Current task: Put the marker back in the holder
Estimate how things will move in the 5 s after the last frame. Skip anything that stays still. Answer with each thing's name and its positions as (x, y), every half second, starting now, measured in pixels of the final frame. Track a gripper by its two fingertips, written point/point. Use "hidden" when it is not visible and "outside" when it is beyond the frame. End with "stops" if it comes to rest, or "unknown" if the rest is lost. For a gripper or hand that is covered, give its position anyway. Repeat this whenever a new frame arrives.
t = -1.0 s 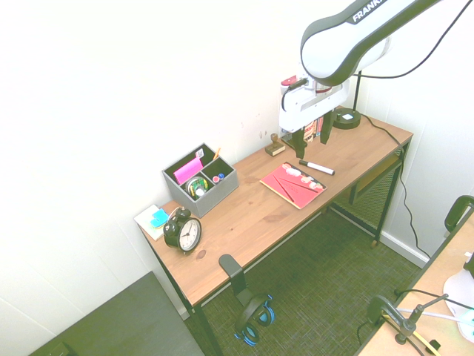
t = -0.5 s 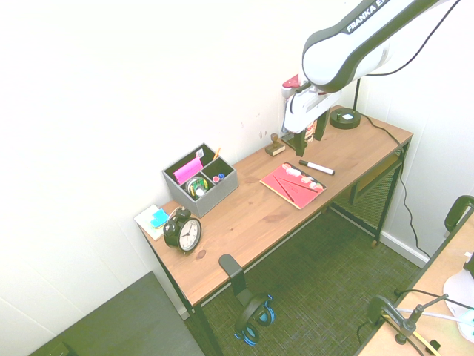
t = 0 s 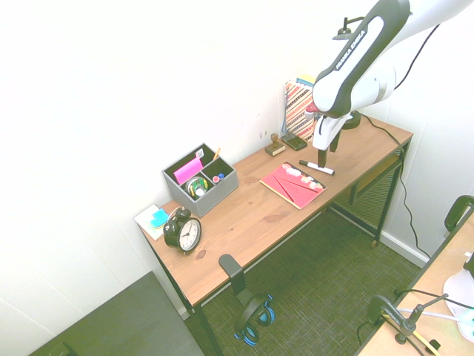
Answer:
white marker with black cap: (317, 168) (317, 168) (317, 168) (315, 165) (311, 158) (306, 151) (276, 156) (243, 162) (218, 169) (217, 175) (212, 177)
robot gripper: (321, 168)/(333, 152) (322, 173)/(333, 158) (322, 175)/(331, 162) (320, 172)/(327, 162) (315, 164)/(321, 156) (311, 156)/(316, 151) (278, 159)/(283, 157) (243, 164)/(249, 164) (216, 170)/(221, 171) (216, 173)/(222, 175) (205, 153)/(224, 159)

